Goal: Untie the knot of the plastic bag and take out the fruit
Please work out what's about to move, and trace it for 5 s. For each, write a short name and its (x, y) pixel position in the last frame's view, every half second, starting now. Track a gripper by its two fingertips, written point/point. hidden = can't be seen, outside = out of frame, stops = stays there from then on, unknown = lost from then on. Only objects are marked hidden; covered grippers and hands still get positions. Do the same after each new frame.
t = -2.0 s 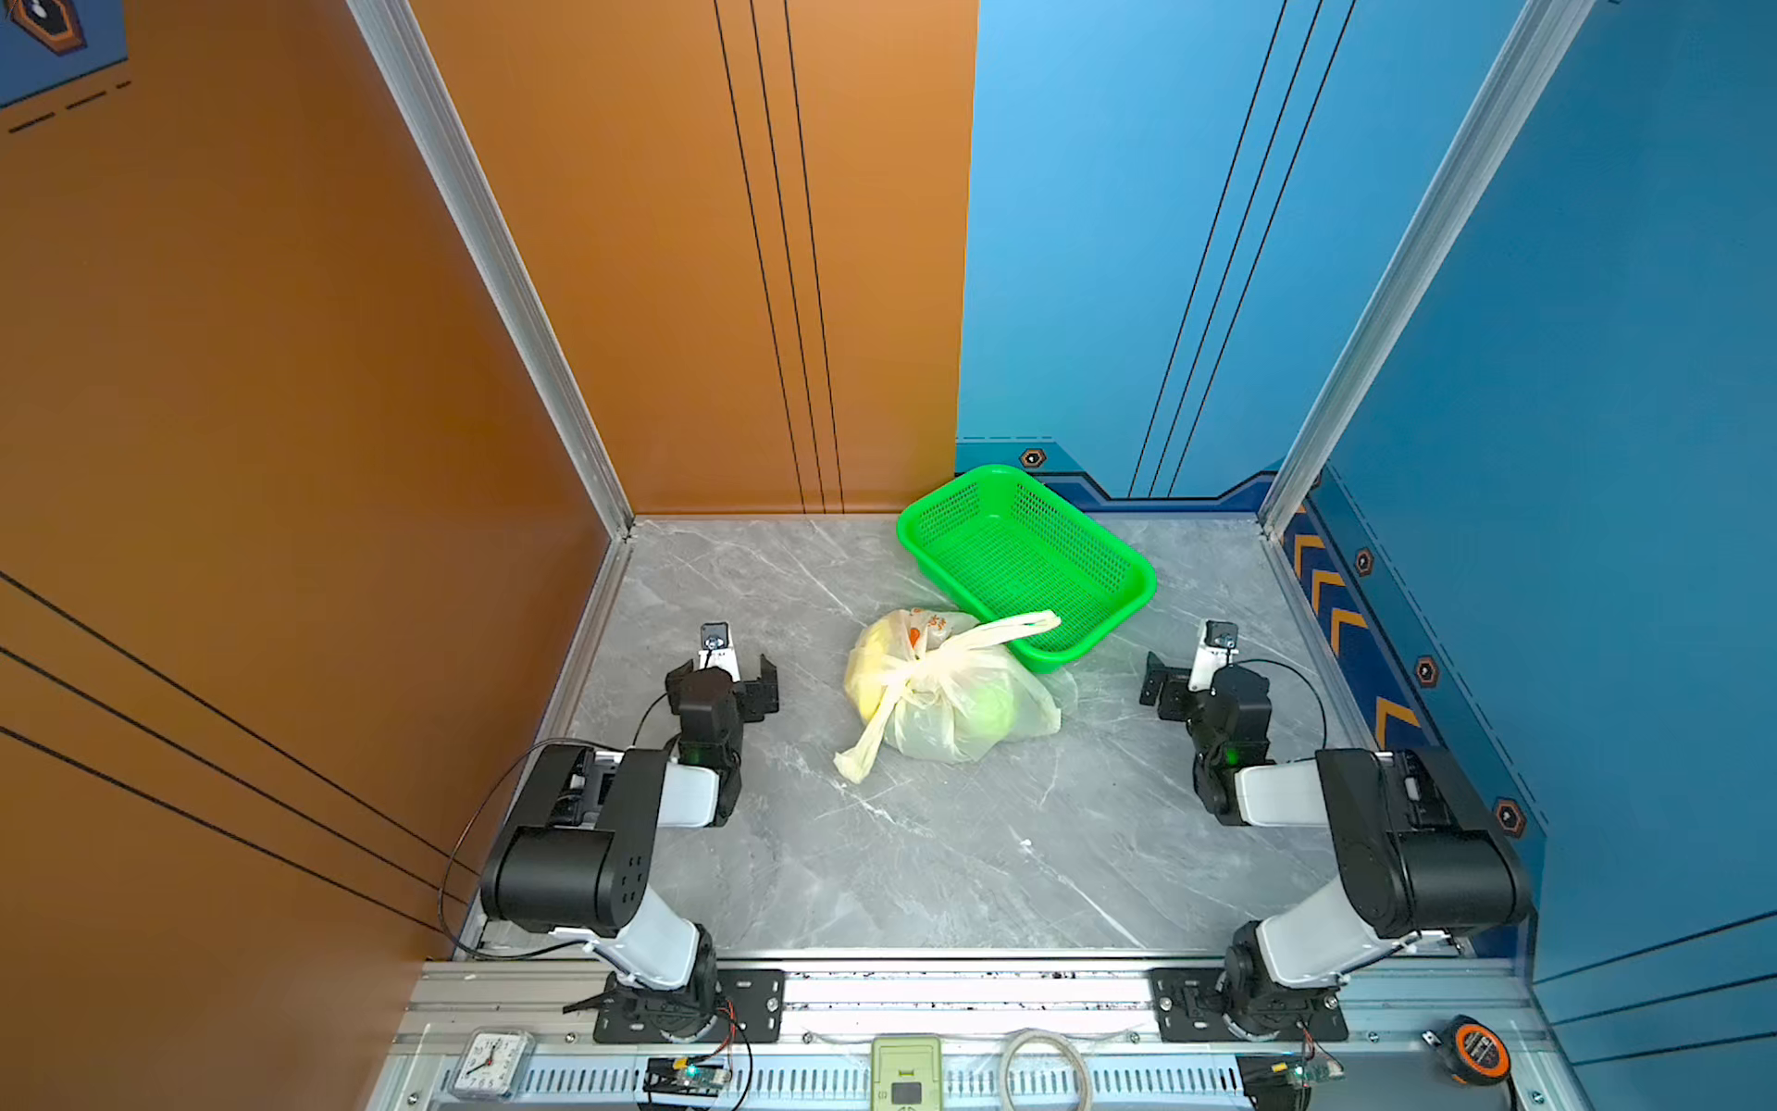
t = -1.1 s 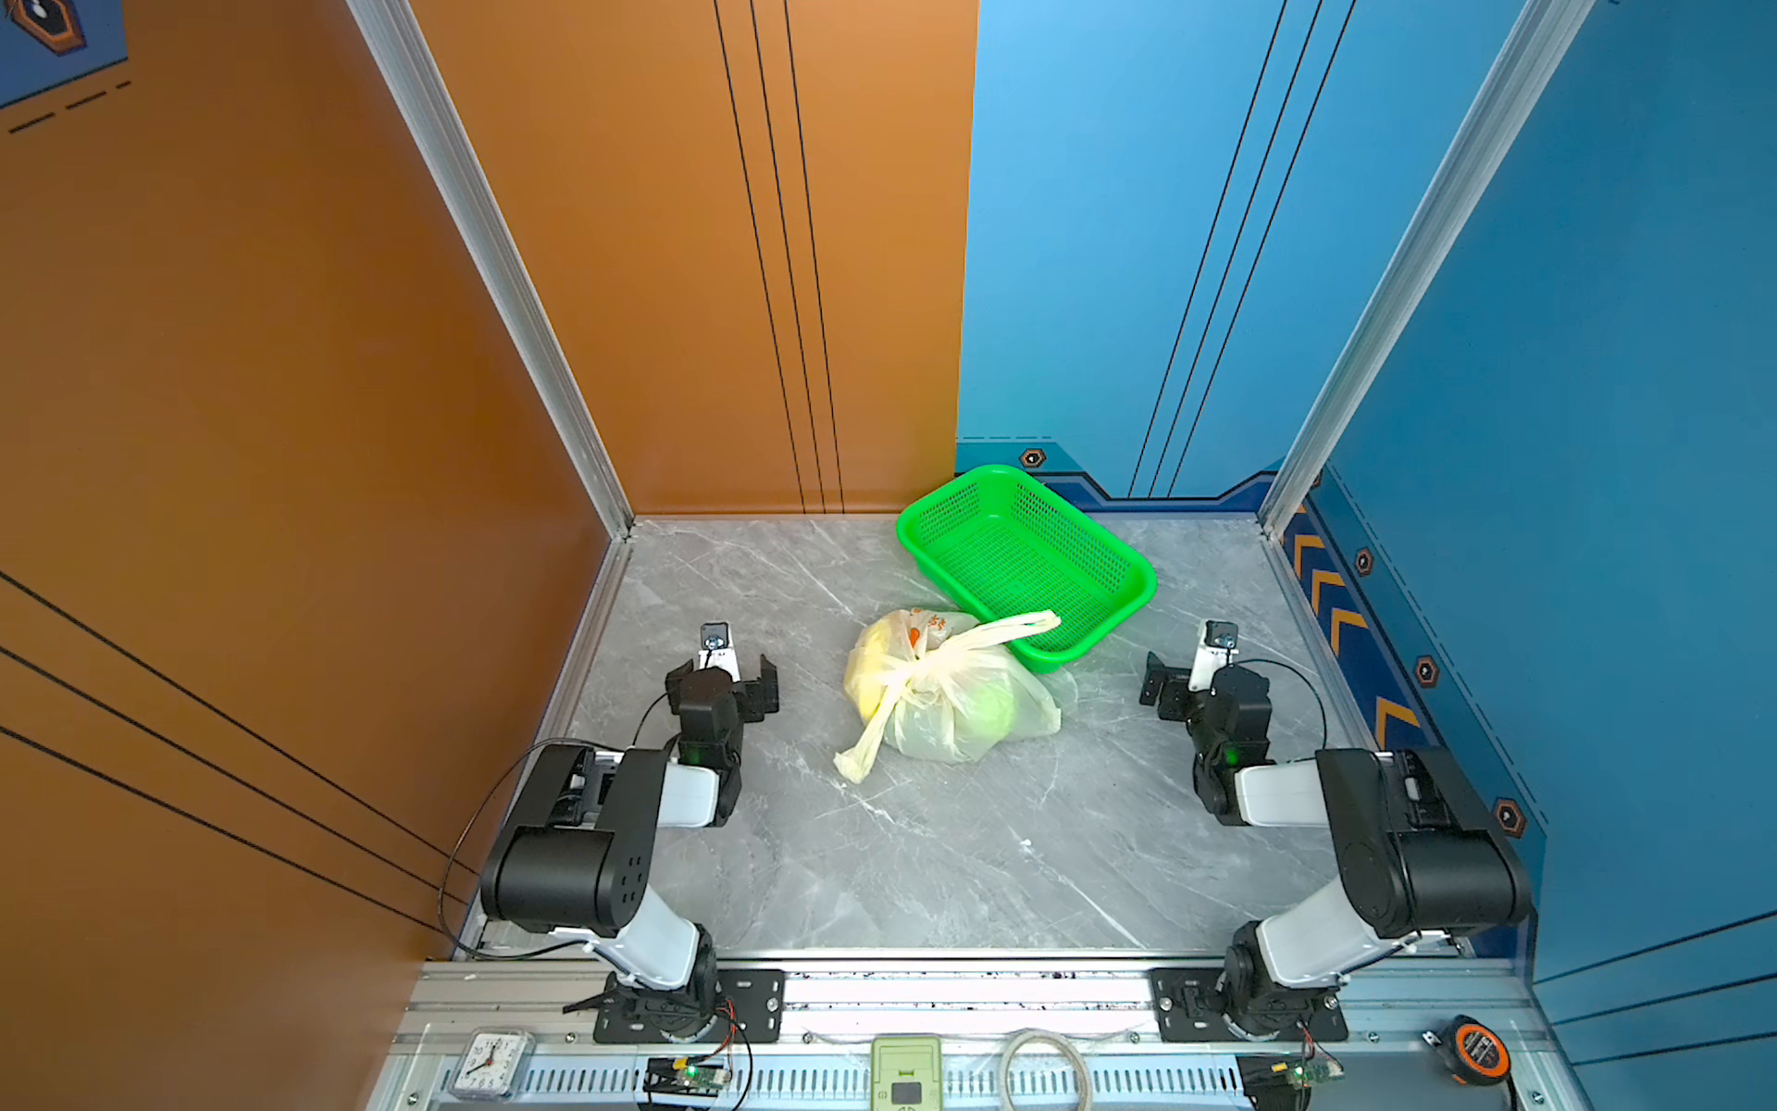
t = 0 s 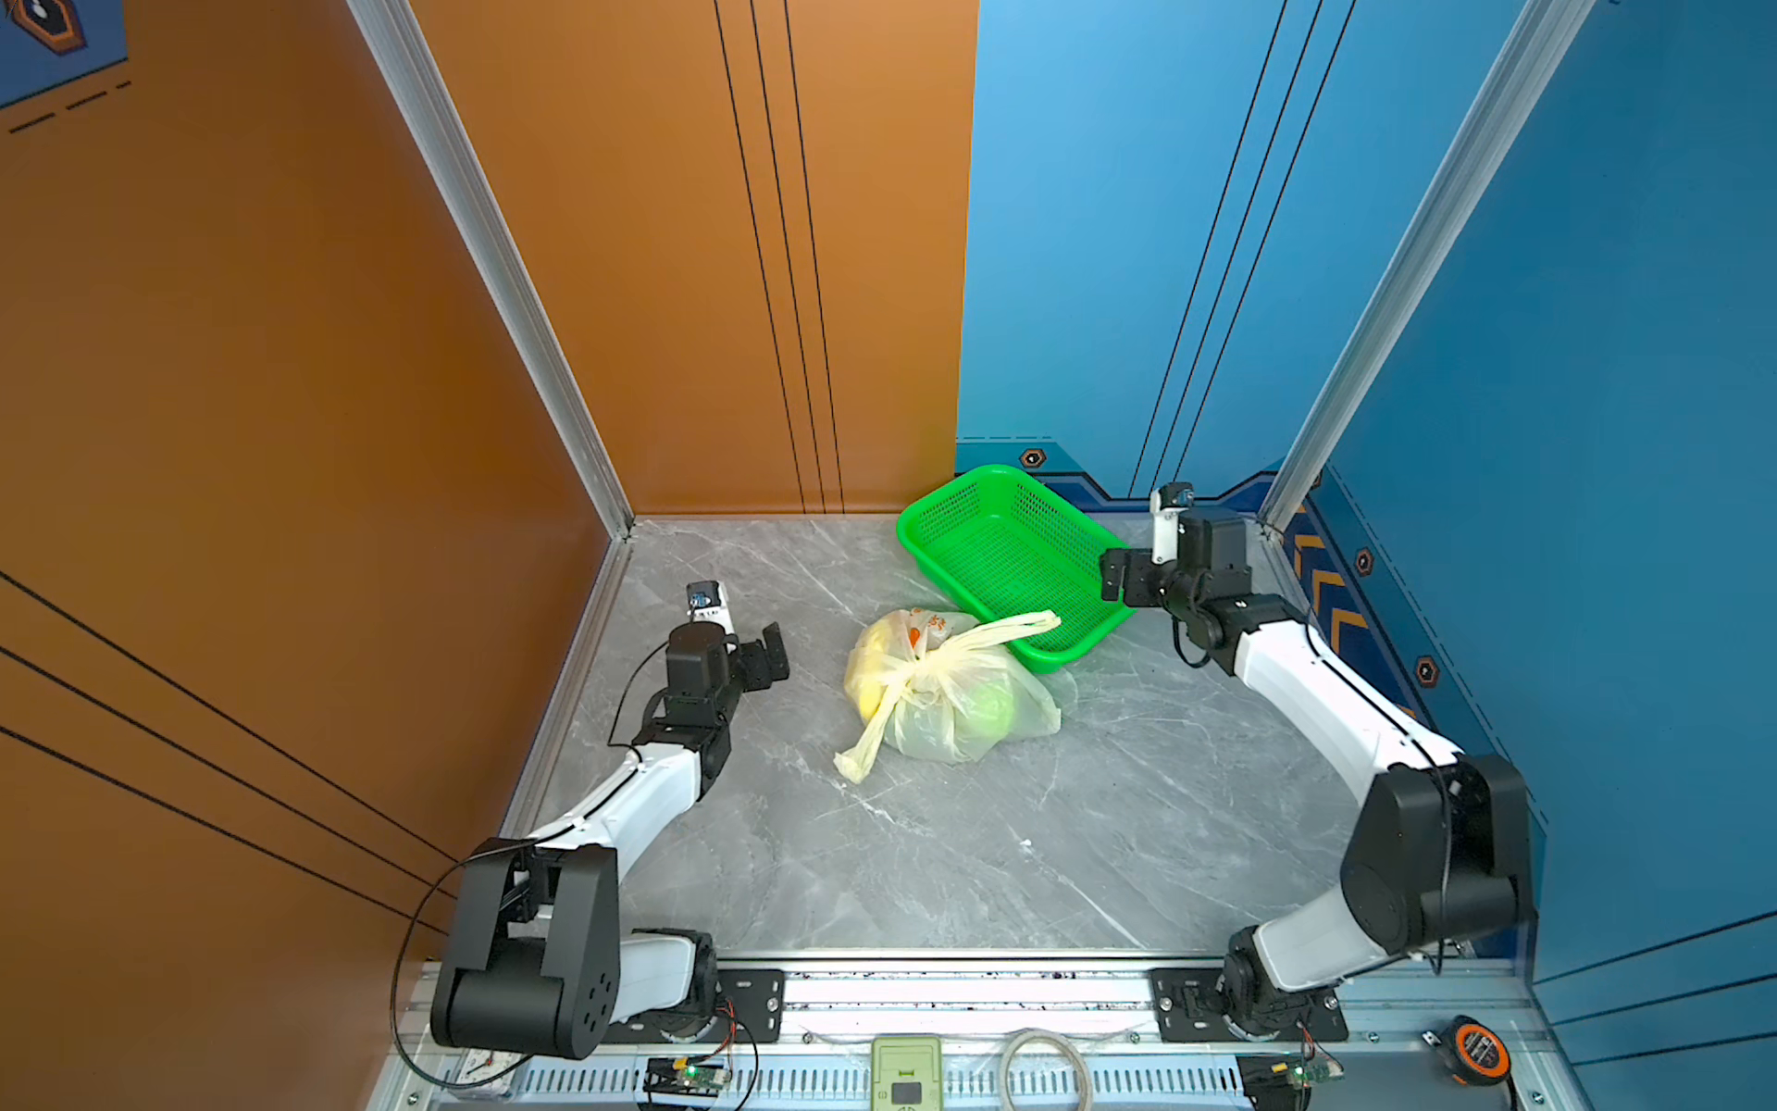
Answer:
green plastic basket: (1025, 564) (1025, 564) (1025, 564) (1043, 565) (1090, 582) (1173, 598) (1218, 603) stops
robot's left gripper: (712, 638)/(778, 628) (734, 646)/(796, 635) (734, 650)/(797, 638) (731, 650)/(794, 639) (731, 650)/(794, 639) (735, 651)/(798, 641) (759, 659)/(821, 653) (777, 664)/(841, 665) (793, 679)/(858, 683) (800, 683)/(865, 689) (840, 671)/(902, 694)
robot's right gripper: (1101, 561)/(1168, 561) (1005, 614)/(1061, 603) (976, 619)/(1023, 606) (992, 616)/(1024, 611) (1024, 629)/(1038, 627) (1094, 626)/(1105, 626) (1120, 630)/(1149, 631) (1085, 663)/(1139, 658) (958, 721)/(1005, 692) (950, 694)/(968, 678) (1009, 702)/(1010, 701)

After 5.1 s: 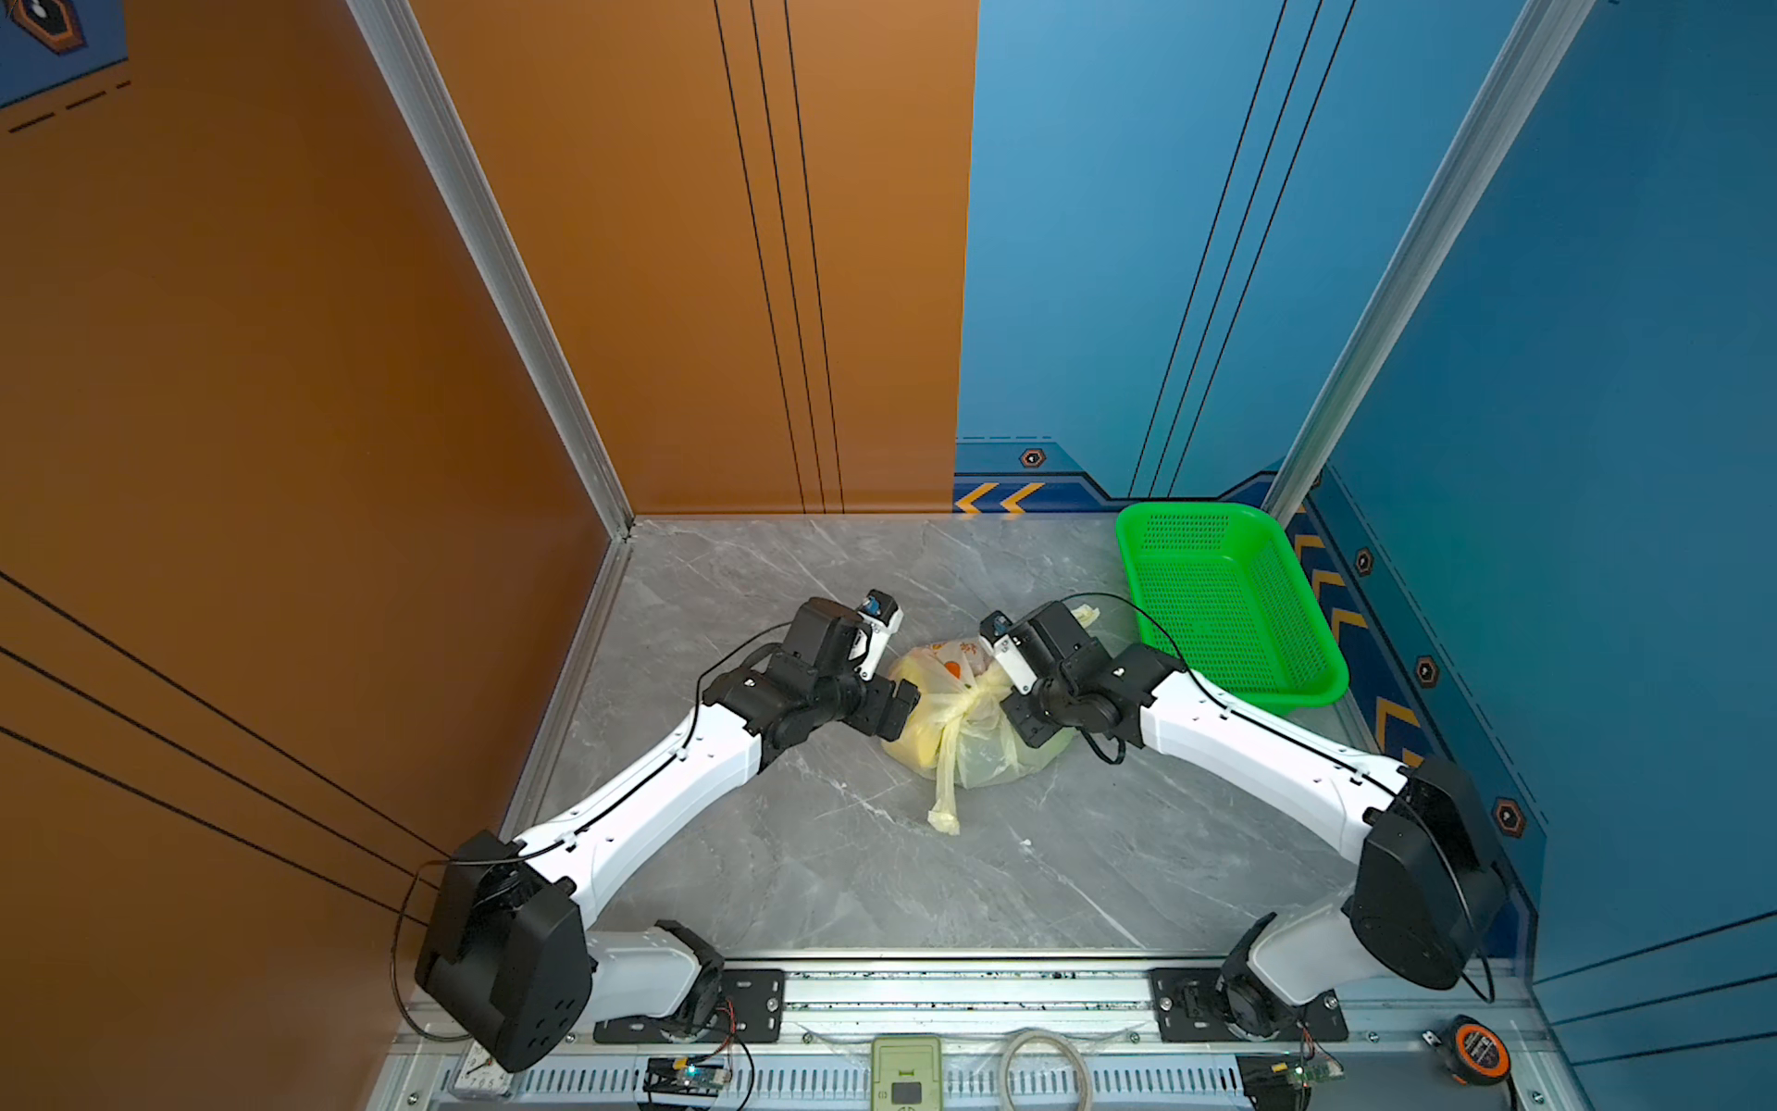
robot's left gripper: (861, 671)/(918, 700) (920, 697)/(955, 729) (947, 710)/(948, 711) (915, 698)/(915, 699) (866, 698)/(867, 698) (881, 688)/(882, 688) (882, 687)/(883, 687) (869, 691)/(870, 692) (855, 660)/(916, 696) (935, 631)/(995, 671) (908, 618)/(970, 655)
robot's right gripper: (1019, 702)/(1020, 701) (1019, 703)/(1020, 702) (1020, 705)/(1021, 704) (1059, 692)/(1060, 691) (1086, 704)/(1100, 702) (1015, 717)/(1052, 685) (1011, 707)/(1017, 702) (1082, 671)/(1083, 670) (1099, 672)/(1100, 672) stops

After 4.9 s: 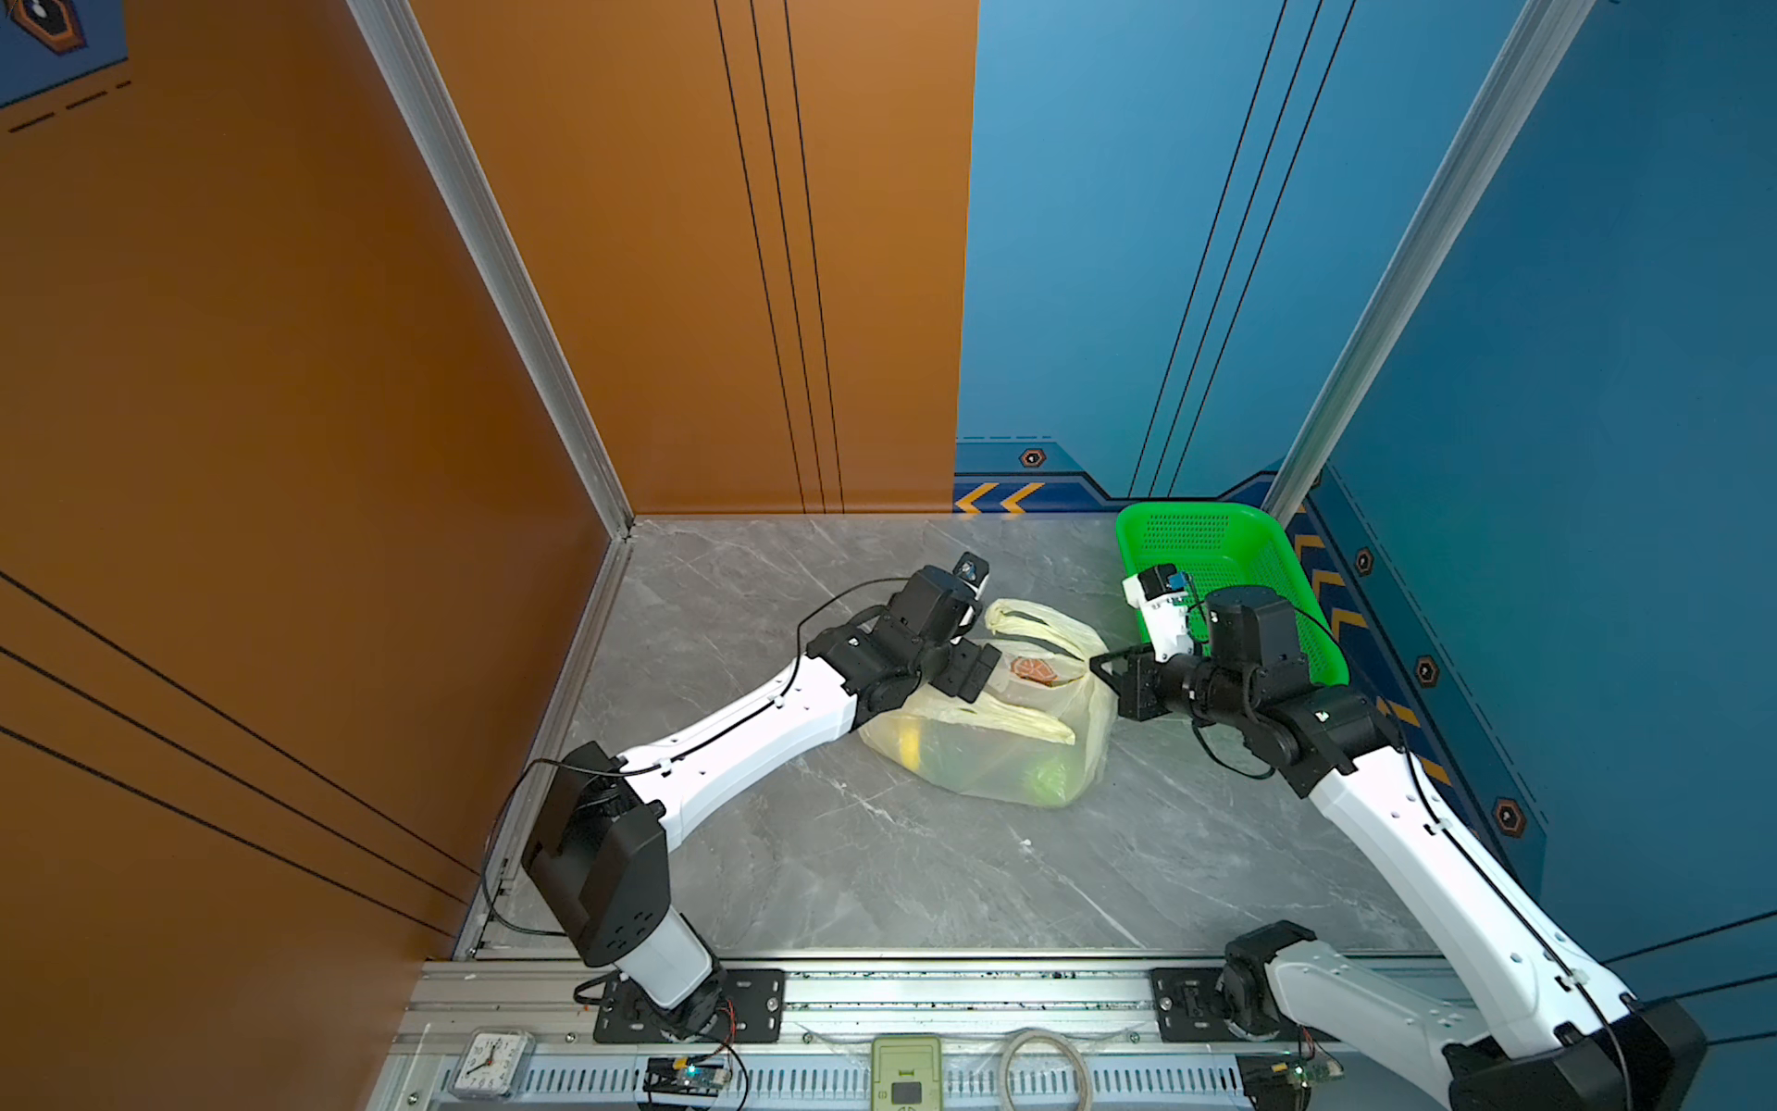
robot's left gripper: (922, 618)/(984, 655) (866, 621)/(900, 642) (898, 647)/(899, 648) (916, 651)/(917, 652) (911, 648)/(912, 649) (884, 637)/(947, 673) (906, 643)/(968, 676) (903, 647)/(904, 648) (901, 673)/(901, 673) (920, 685)/(921, 685) (916, 710)/(917, 711)
robot's right gripper: (1092, 664)/(1093, 664) (1102, 667)/(1103, 667) (1099, 684)/(1122, 681) (1042, 662)/(1088, 628) (982, 675)/(1020, 645) (1015, 641)/(1017, 640) (1009, 638)/(1010, 637) (1008, 645)/(1009, 644) (1024, 625)/(1062, 602) (1000, 703)/(1042, 675) (985, 690)/(1041, 678)

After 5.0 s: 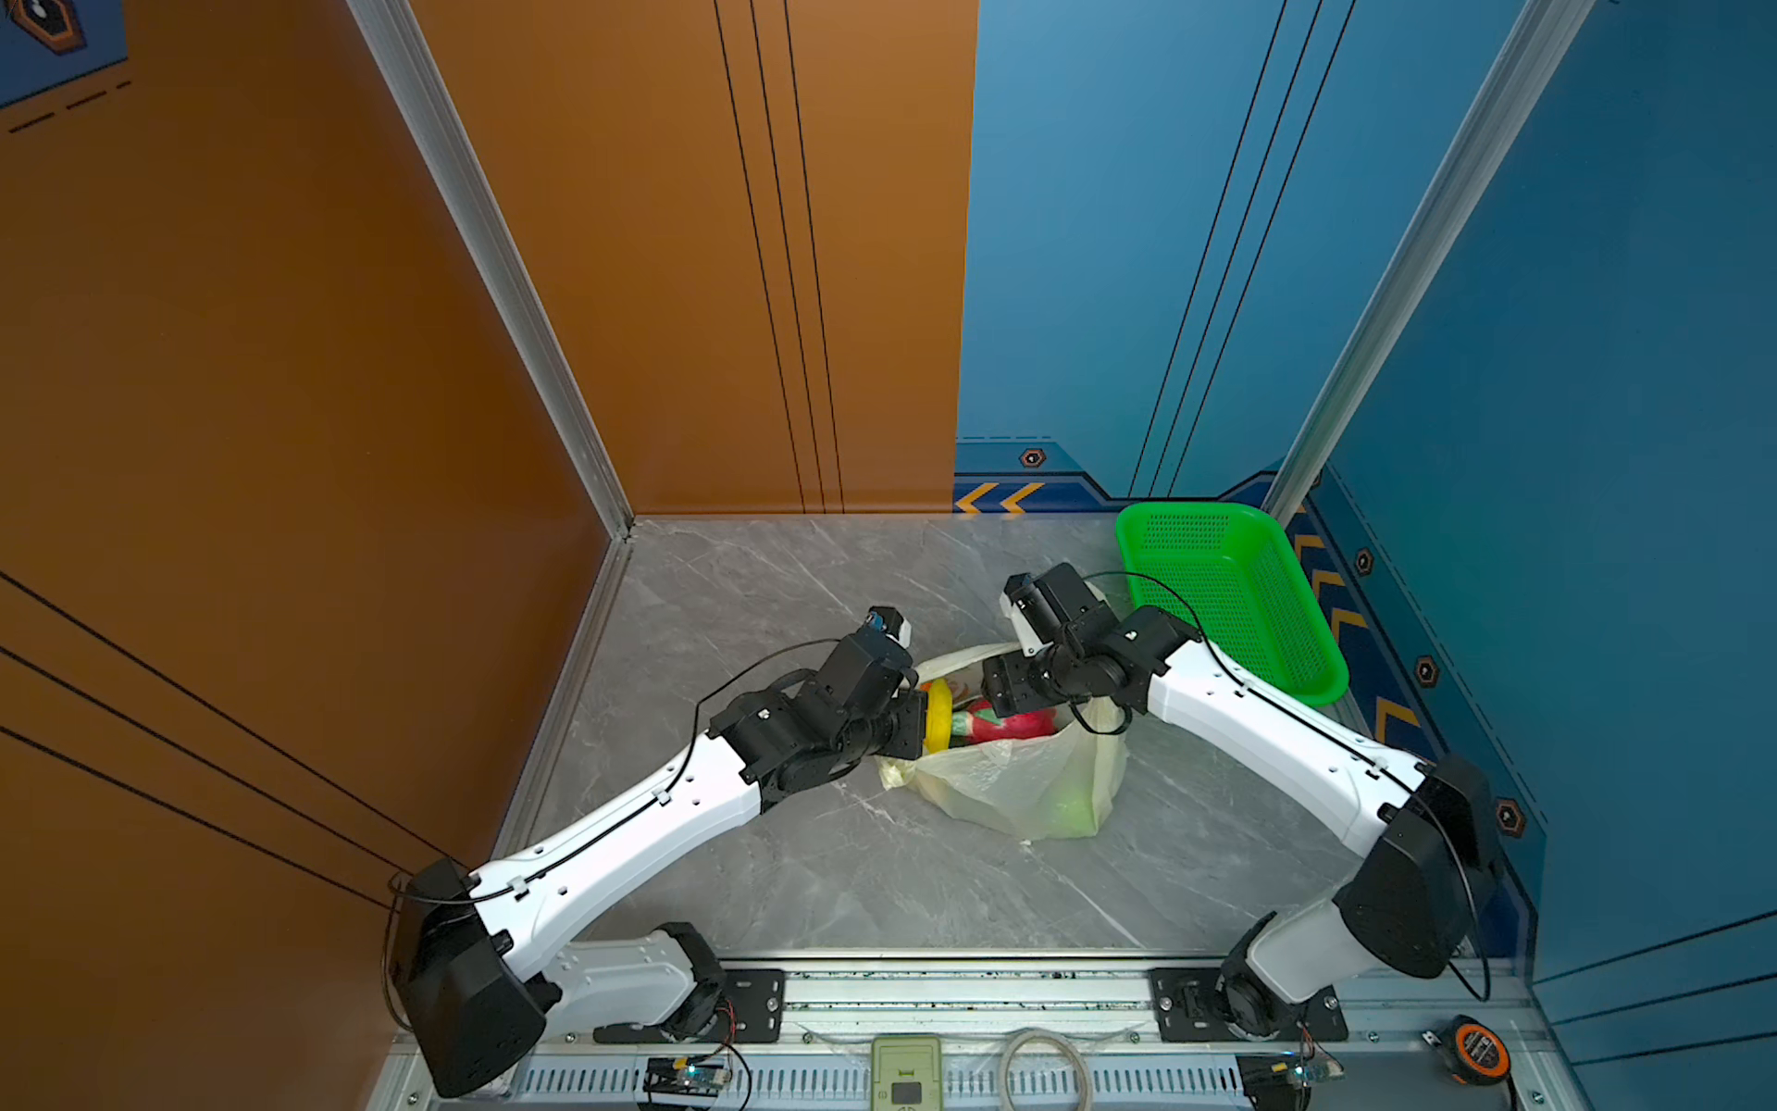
yellow banana: (938, 728) (935, 730) (933, 730) (933, 731) (937, 734) (942, 739) (944, 758) stops
robot's left gripper: (916, 710)/(917, 711) (909, 721)/(910, 721) (911, 718)/(912, 718) (910, 717)/(911, 717) (920, 726)/(921, 726) (924, 729)/(925, 729) (924, 761)/(925, 761) (924, 759)/(925, 759) (916, 783)/(916, 783) (917, 780)/(918, 780) (909, 770)/(910, 770)
robot's right gripper: (985, 690)/(1041, 678) (1001, 648)/(1073, 634) (985, 740)/(1058, 718) (1036, 824)/(1108, 796) (1011, 819)/(1084, 794) (979, 737)/(1043, 727) (1004, 677)/(1075, 672) (960, 777)/(1029, 754) (980, 877)/(1047, 844) (943, 803)/(1010, 787) (920, 764)/(966, 759)

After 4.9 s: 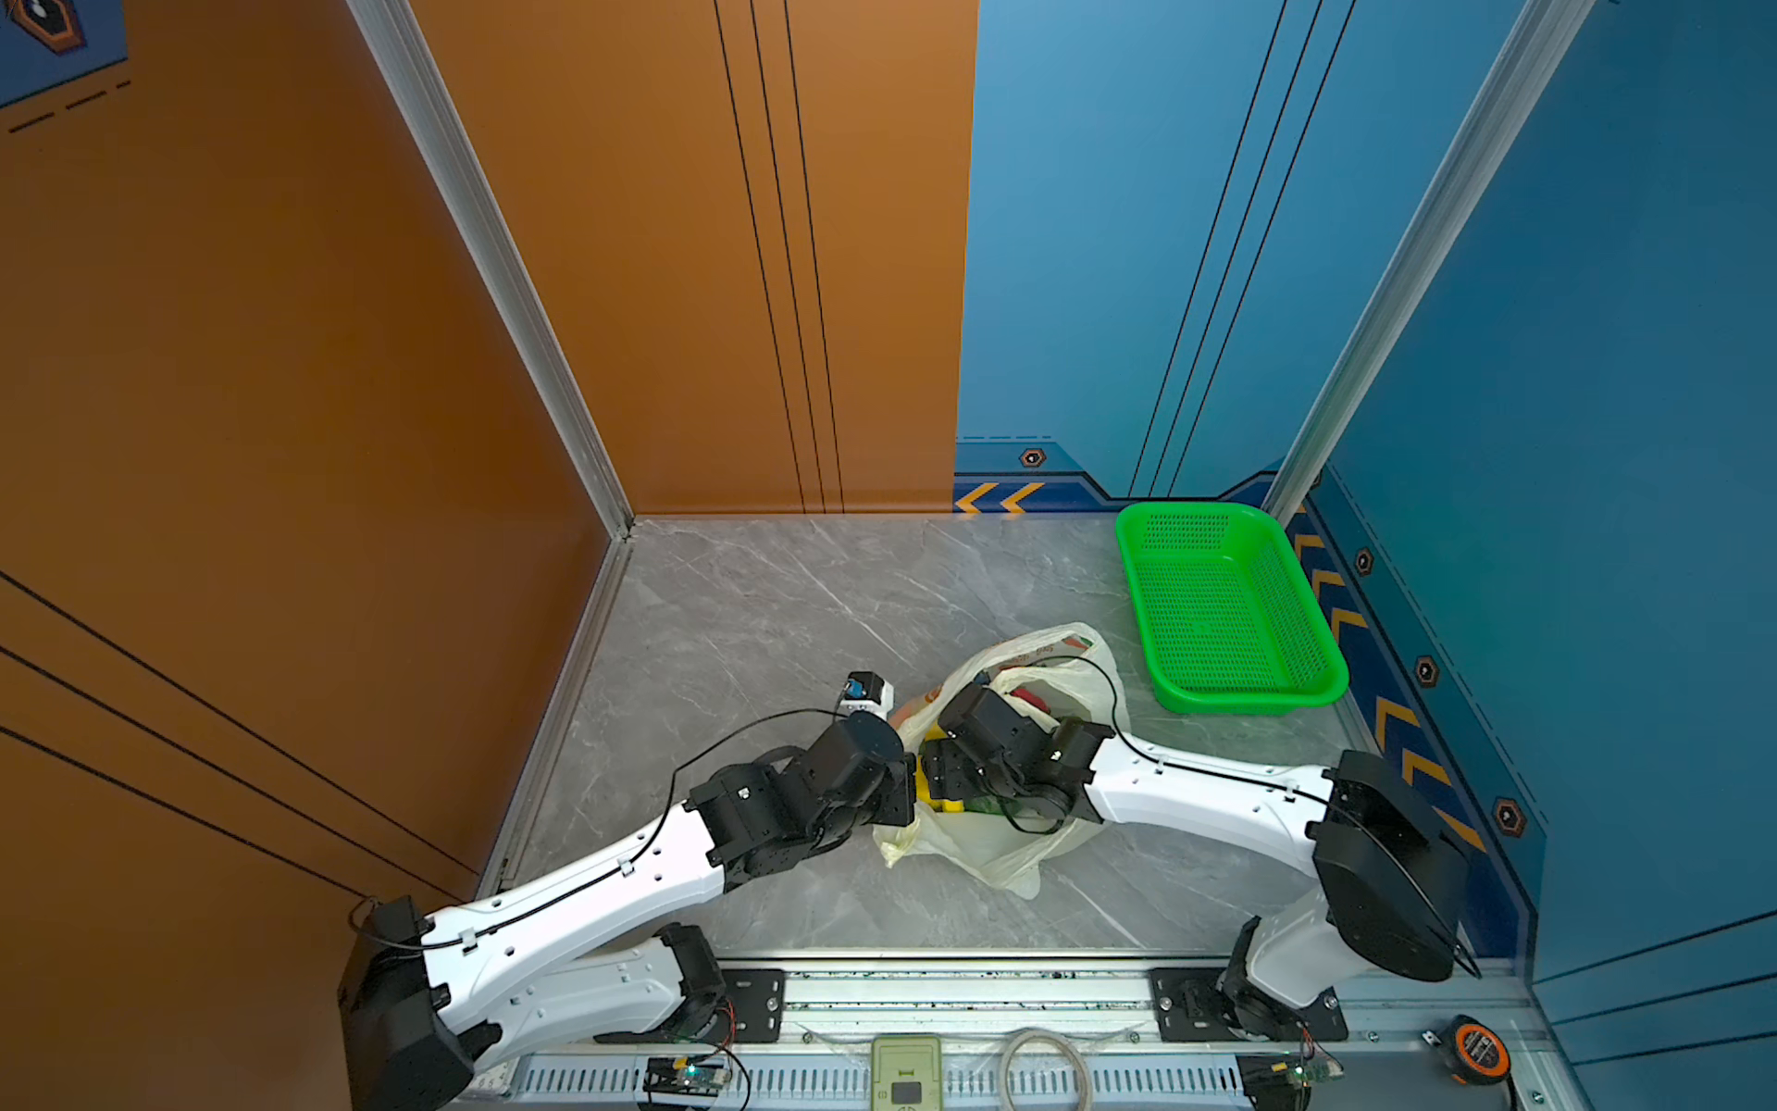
pale yellow plastic bag: (1008, 758) (1008, 758) (1008, 744) (1012, 742) (1017, 742) (1019, 742) (1019, 739) (1021, 741) (1022, 740) (1022, 739) (1044, 741)
yellow banana: (941, 772) (941, 769) (986, 755) (1029, 672) (1135, 585) (1215, 571) (1202, 613) (1183, 647) hidden (1180, 653) (1180, 653)
robot's right gripper: (924, 765)/(976, 759) (933, 763)/(947, 761) (974, 767)/(988, 764) (1003, 695)/(1018, 694) (1105, 578)/(1119, 580) (1213, 558)/(1228, 562) (1189, 609)/(1203, 610) (1166, 602)/(1216, 606) (1080, 609)/(1152, 604) (1034, 717)/(1109, 687) (1210, 687)/(1212, 687)

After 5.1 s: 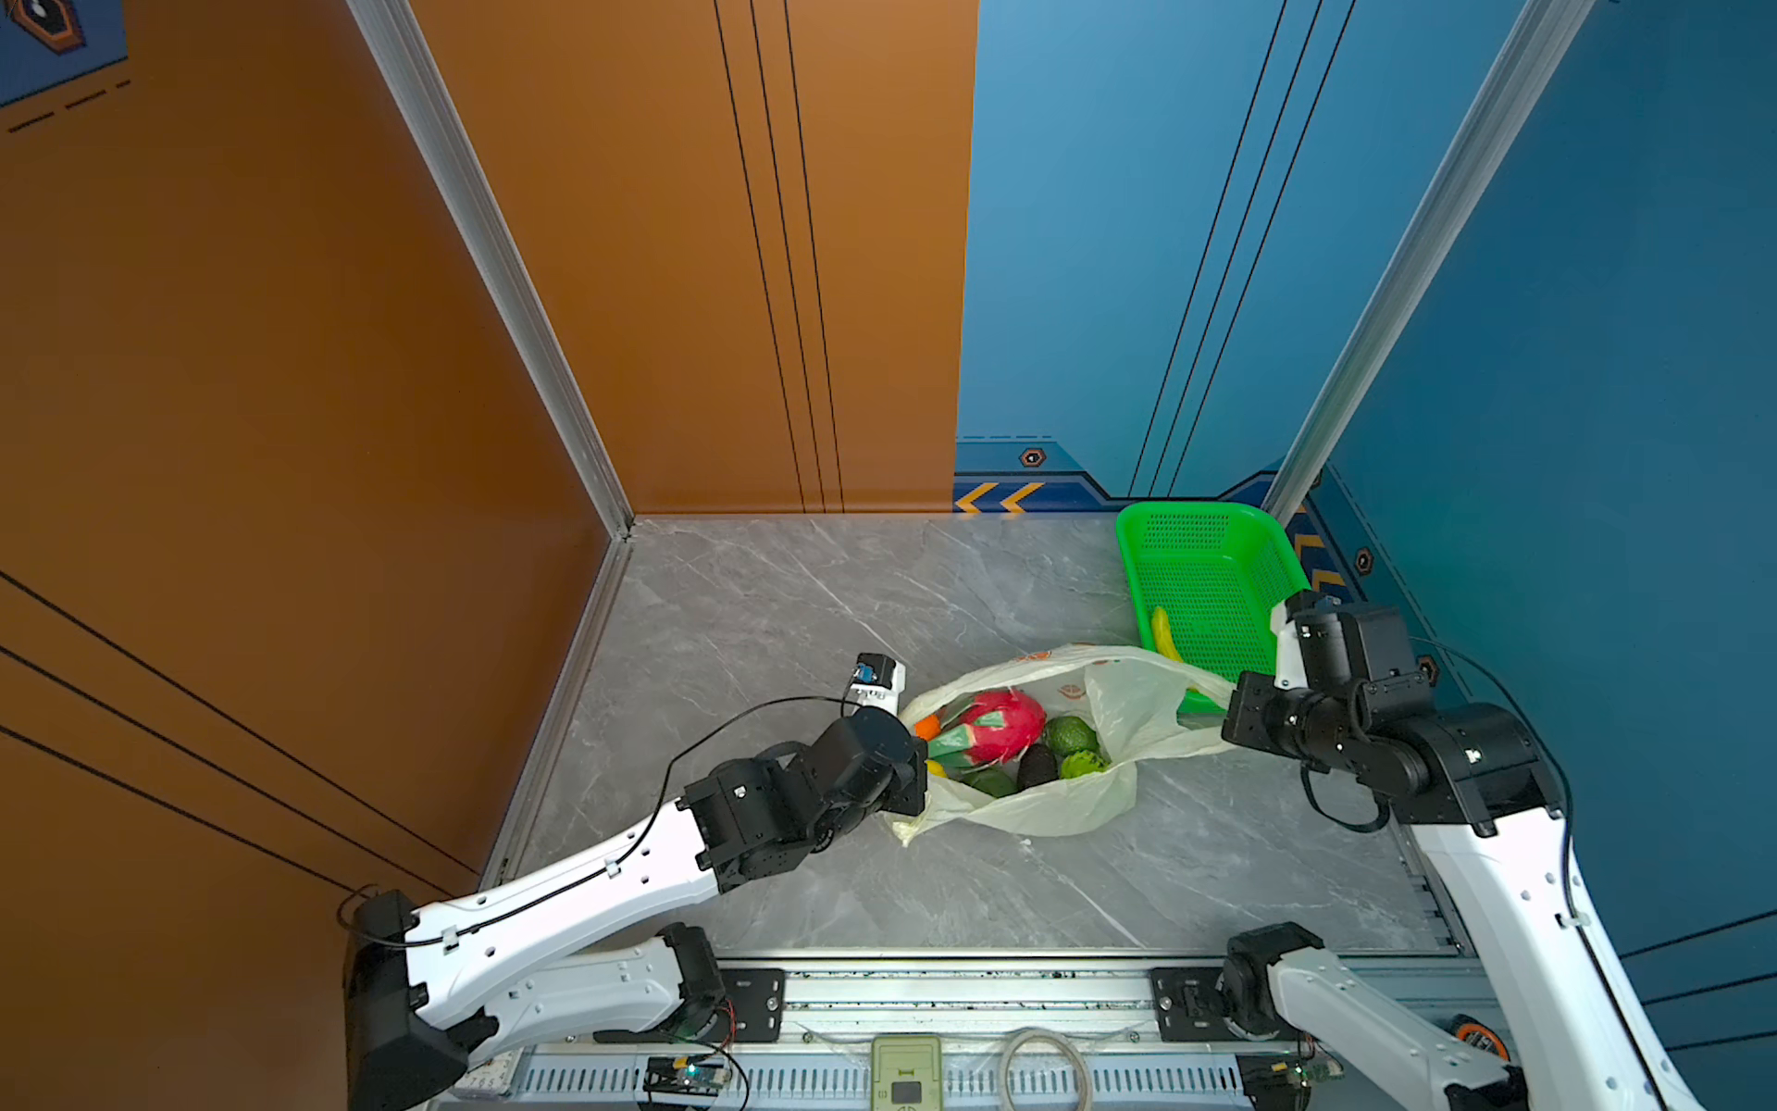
pale yellow plastic bag: (1049, 742) (1041, 750) (1033, 753) (1032, 741) (1022, 747) (1022, 747) (1008, 769) stops
robot's left gripper: (920, 746)/(920, 746) (913, 749)/(914, 749) (910, 747)/(911, 747) (912, 749)/(912, 749) (912, 749)/(913, 749) (912, 749)/(913, 749) (913, 768)/(914, 769) (924, 778)/(925, 778) (926, 778)/(928, 778) (929, 796)/(930, 796) (930, 799)/(931, 800)
robot's right gripper: (1228, 705)/(1230, 706) (1207, 733)/(1208, 734) (1177, 722)/(1204, 729) (1151, 656)/(1223, 659) (1013, 727)/(1079, 711) (990, 801)/(1050, 780) (1017, 866)/(1079, 842) (972, 797)/(1035, 790) (951, 810)/(1014, 804) stops

